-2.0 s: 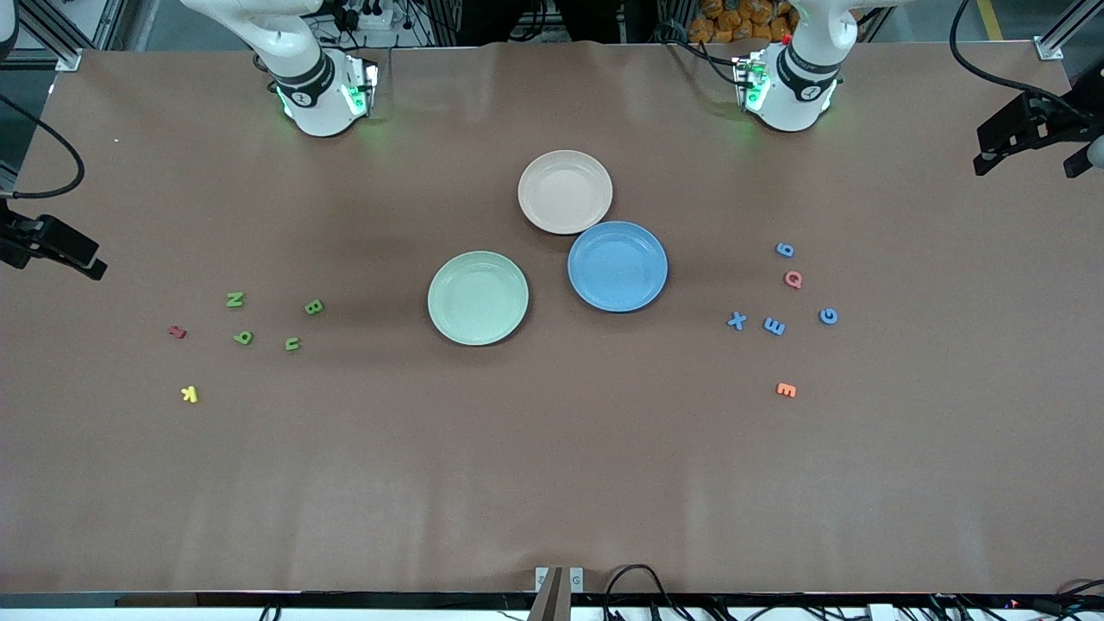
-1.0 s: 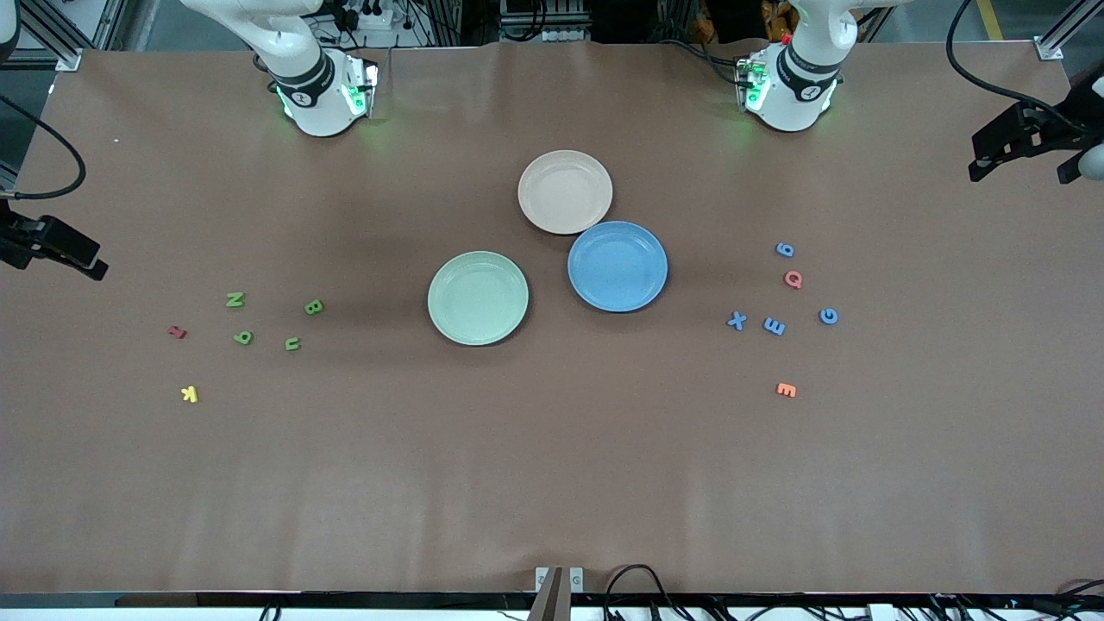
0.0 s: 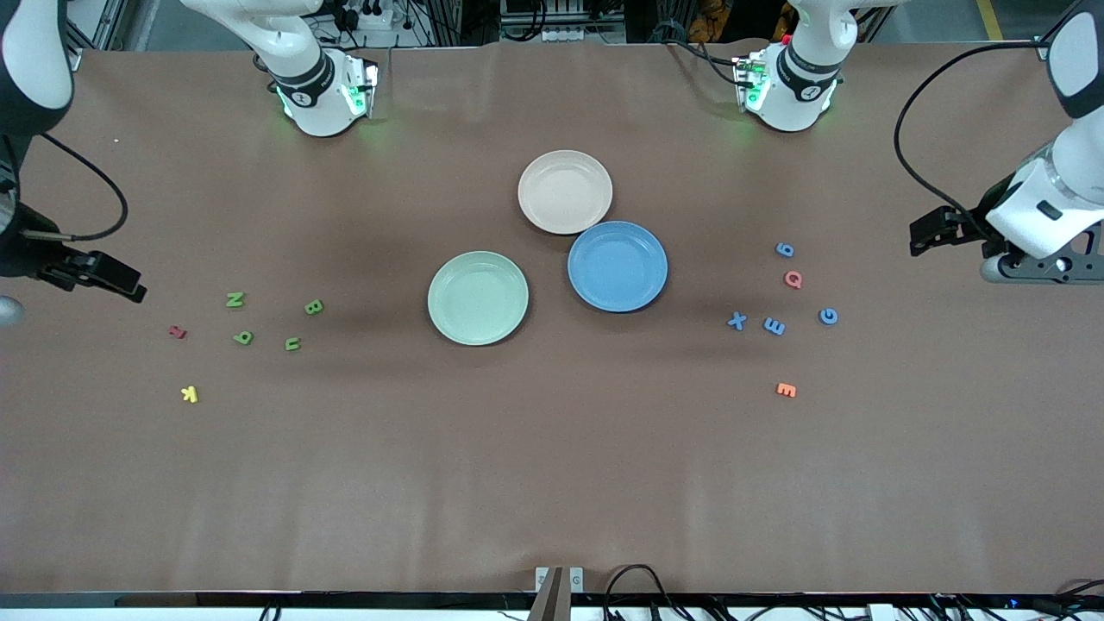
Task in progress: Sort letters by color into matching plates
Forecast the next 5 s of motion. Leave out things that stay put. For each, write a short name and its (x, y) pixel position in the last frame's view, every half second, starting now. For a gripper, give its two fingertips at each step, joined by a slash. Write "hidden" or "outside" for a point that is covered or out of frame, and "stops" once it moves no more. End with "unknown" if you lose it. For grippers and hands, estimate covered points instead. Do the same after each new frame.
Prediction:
robot's left gripper: (915, 252)/(980, 253) (897, 277)/(957, 277) (875, 291)/(932, 292) (858, 303)/(911, 303) (845, 314)/(895, 314) (837, 318)/(885, 317) (832, 316)/(876, 315) (825, 316)/(861, 315) (817, 320)/(851, 319) stops
robot's right gripper: (78, 286)/(140, 296) (143, 295)/(191, 319) (216, 312)/(243, 347) (255, 317)/(275, 354) (282, 314)/(296, 352) (292, 302)/(305, 339) (301, 296)/(316, 331) (306, 295)/(321, 330) (310, 298)/(324, 330) (311, 300)/(323, 328) (312, 296)/(323, 320)

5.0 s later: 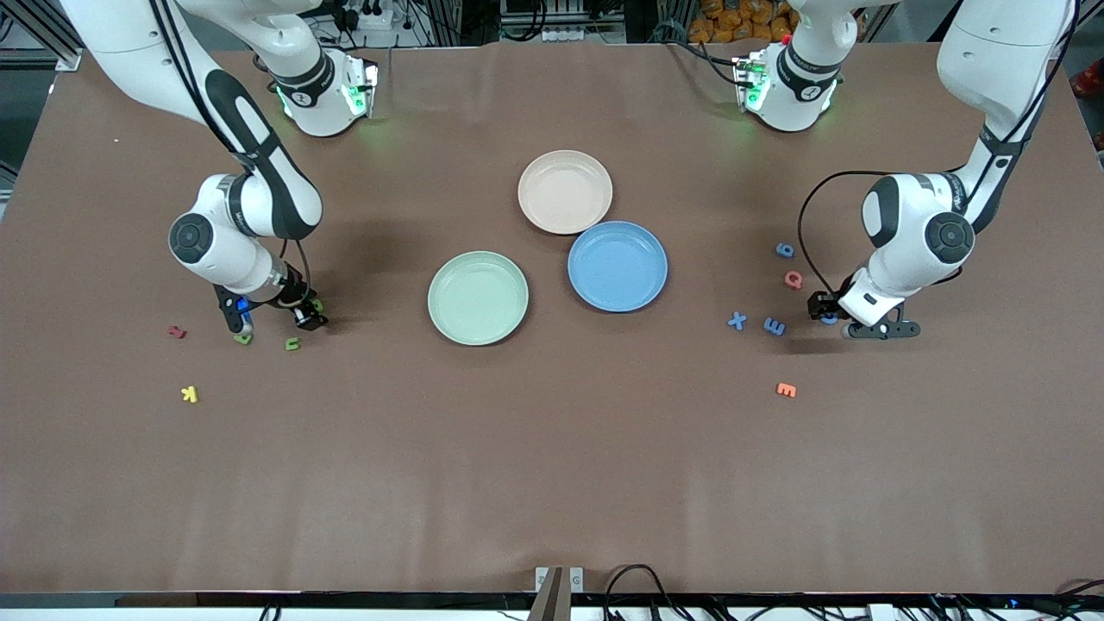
green letter B: (314, 307) (314, 307) (314, 307) (314, 307) (314, 307) hidden hidden hidden hidden (364, 290) (412, 281)
robot's left gripper: (814, 316)/(844, 315) (823, 317)/(839, 317) (820, 319)/(836, 319) (816, 324)/(832, 324) (772, 319)/(789, 318) (720, 305)/(736, 302) (680, 287)/(696, 283) (662, 278)/(678, 273) (648, 268)/(663, 263) (635, 272)/(651, 268) (627, 277)/(642, 272)
robot's right gripper: (312, 297)/(323, 321) (314, 298)/(322, 318) (314, 301)/(321, 316) (314, 302)/(320, 315) (315, 304)/(319, 314) (315, 304)/(321, 314) (316, 305)/(327, 309) (316, 304)/(328, 305) (323, 305)/(336, 303) (359, 290)/(372, 290) (408, 273)/(421, 274)

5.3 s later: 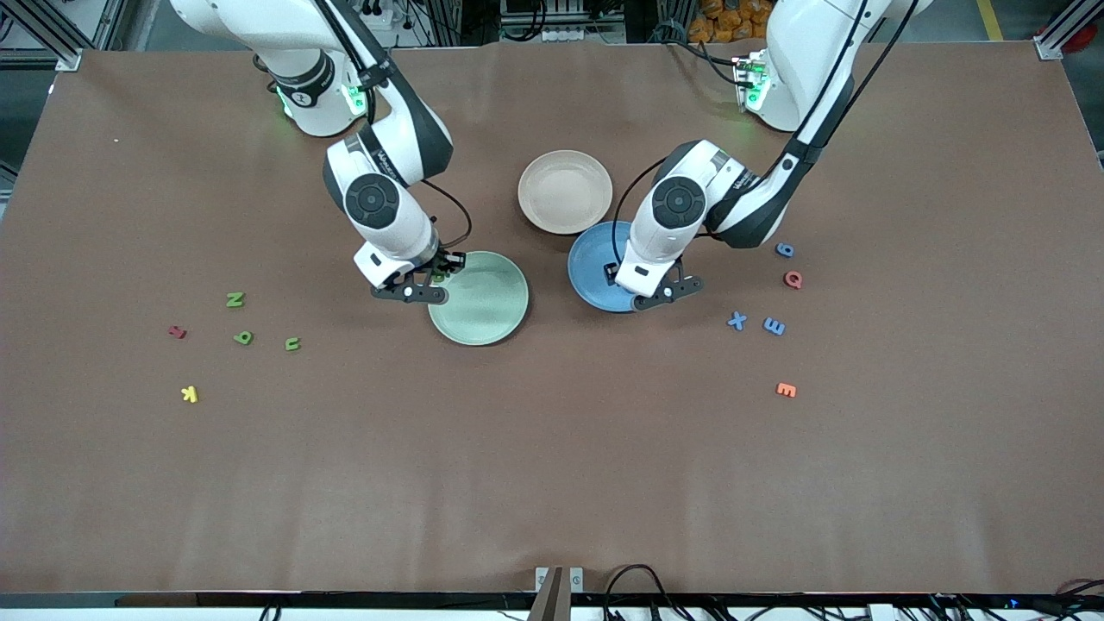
green letter B: (443, 274) (455, 288) (462, 301) stops
robot's left gripper: (619, 281)/(648, 271) (614, 282)/(655, 268) (620, 288)/(661, 273) (631, 294)/(673, 283) (648, 301)/(692, 295) (653, 303)/(697, 297) (655, 302)/(700, 299) (673, 305)/(718, 308) (695, 311)/(740, 322) (713, 318)/(757, 334) (717, 314)/(759, 332)
robot's right gripper: (433, 271)/(446, 272) (448, 286)/(461, 287) (445, 290)/(472, 293) (419, 296)/(463, 302) (360, 323)/(405, 329) (308, 344)/(354, 336) (260, 352)/(306, 341) (251, 350)/(296, 339) (262, 344)/(306, 333) stops

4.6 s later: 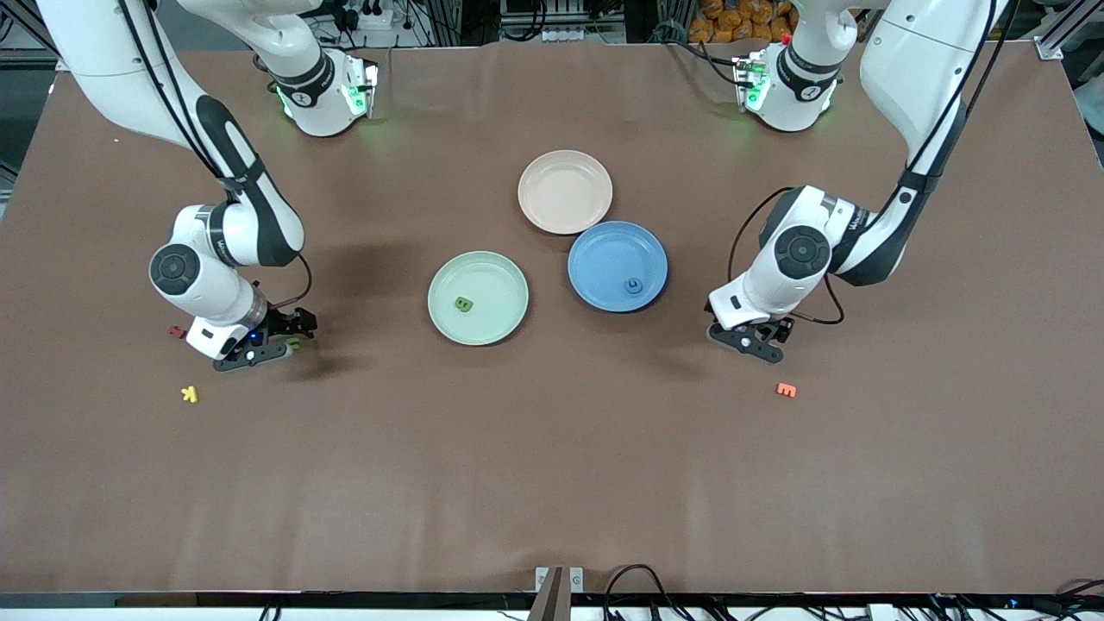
green letter U: (293, 343) (293, 343) (293, 343) (294, 343) (295, 343) (297, 343) (318, 337) (347, 324) hidden hidden hidden
robot's left gripper: (717, 319)/(760, 336) (715, 312)/(756, 330) (714, 310)/(751, 327) (717, 311)/(748, 325) (720, 313)/(746, 325) (726, 318)/(739, 324) (728, 322)/(741, 327) (731, 327)/(744, 331) (706, 320)/(719, 324) (660, 302)/(673, 305) (622, 278)/(635, 281)
robot's right gripper: (266, 346)/(309, 335) (268, 347)/(309, 335) (277, 346)/(304, 339) (283, 347)/(299, 342) (283, 347)/(296, 344) (289, 344)/(302, 342) (310, 335)/(322, 337) (339, 321)/(351, 324) (385, 305)/(397, 308) (426, 291)/(438, 294) (443, 291)/(456, 295)

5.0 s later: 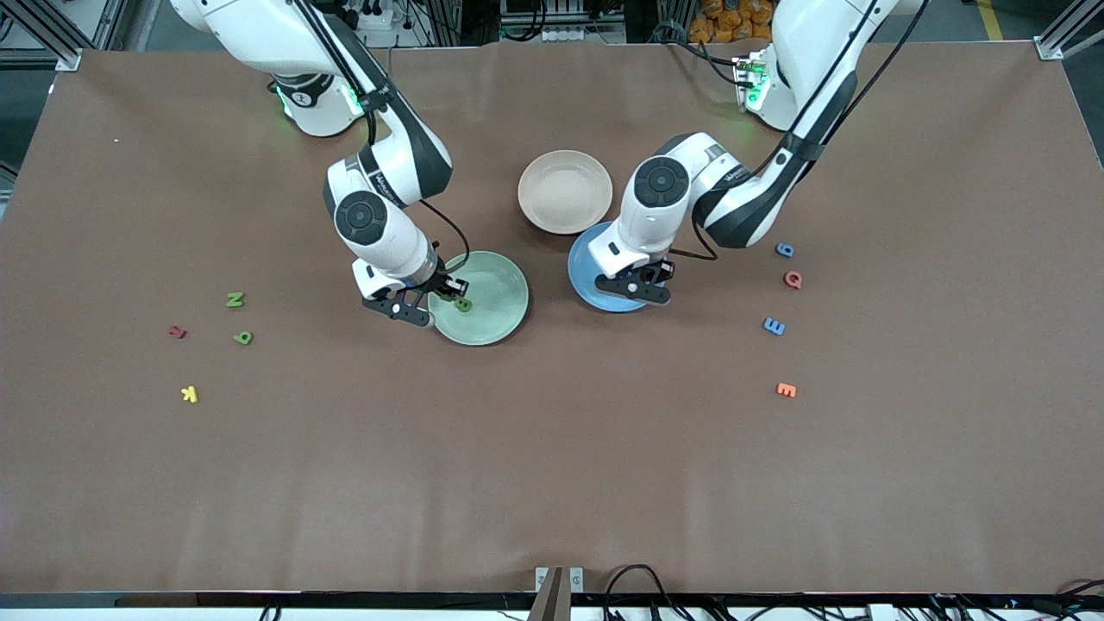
robot's left gripper: (623, 279)/(637, 282) (608, 266)/(621, 269) (602, 265)/(615, 267) (591, 265)/(625, 272) (602, 276)/(648, 284) (645, 282)/(696, 290) (692, 292)/(746, 298) (732, 308)/(786, 314) (755, 317)/(805, 329) (755, 312)/(801, 328) (763, 309)/(806, 330)
robot's right gripper: (443, 291)/(455, 295) (446, 292)/(469, 301) (435, 288)/(474, 304) (394, 312)/(435, 323) (329, 330)/(371, 339) (277, 337)/(320, 344) (229, 332)/(272, 339) (215, 329)/(258, 337) (221, 334)/(263, 342) stops

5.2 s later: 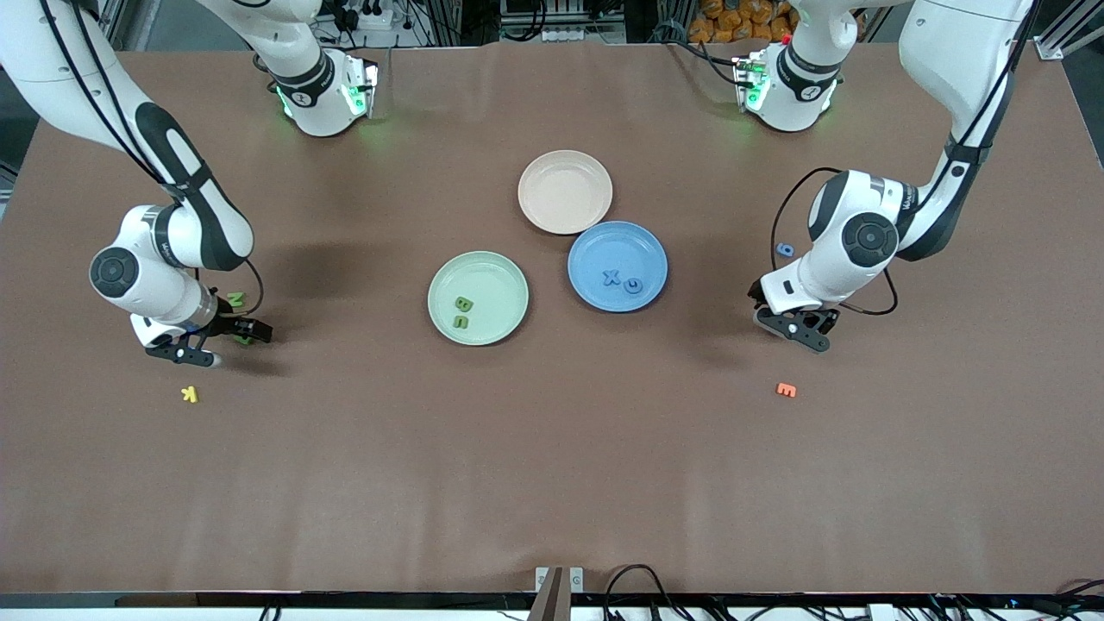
green letter P: (243, 338) (243, 338) (243, 338) hidden hidden hidden hidden hidden hidden (463, 296) (467, 298)
robot's left gripper: (759, 307)/(801, 327) (757, 306)/(797, 328) (759, 307)/(798, 330) (757, 309)/(793, 330) (760, 312)/(788, 330) (765, 318)/(782, 328) (765, 318)/(782, 328) (765, 325)/(782, 334) (744, 324)/(761, 333) (709, 315)/(727, 323) (675, 303)/(693, 310)
robot's right gripper: (227, 330)/(266, 338) (231, 333)/(262, 339) (236, 336)/(257, 339) (237, 336)/(253, 338) (244, 336)/(260, 338) (279, 337)/(295, 341) (331, 330)/(346, 335) (392, 303)/(408, 308) (431, 287)/(447, 292) (453, 287)/(470, 292) (440, 285)/(480, 298)

